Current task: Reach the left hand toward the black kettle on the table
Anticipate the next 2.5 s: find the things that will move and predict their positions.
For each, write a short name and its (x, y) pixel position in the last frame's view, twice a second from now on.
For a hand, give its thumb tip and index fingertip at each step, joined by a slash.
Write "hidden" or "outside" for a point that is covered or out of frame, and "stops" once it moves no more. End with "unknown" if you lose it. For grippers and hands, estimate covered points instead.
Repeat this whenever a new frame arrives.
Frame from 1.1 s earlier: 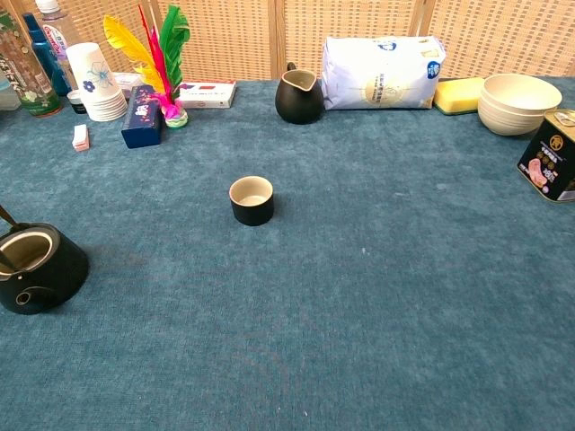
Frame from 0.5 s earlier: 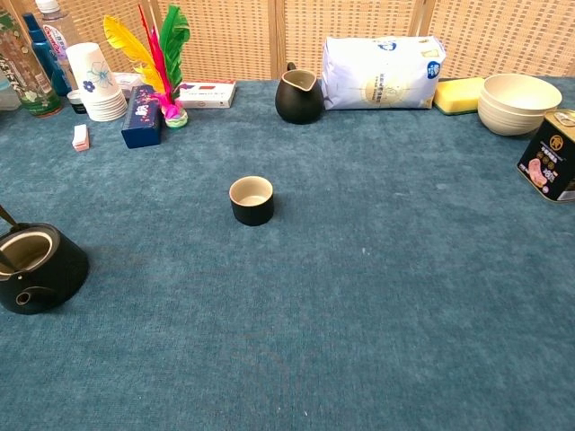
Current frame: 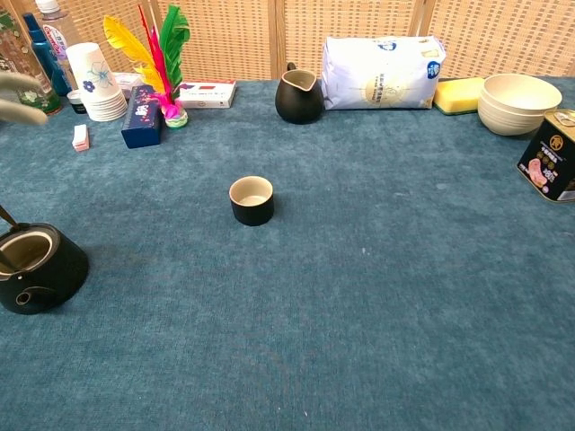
black kettle: (38, 266) (38, 266) (35, 257) (48, 223) (90, 172) (131, 120)
five-fingered robot hand: (0, 175)/(46, 119) (10, 216)/(68, 174) (27, 228)/(55, 214) (48, 185)/(51, 192) (92, 114)/(94, 135) (137, 43)/(137, 77)

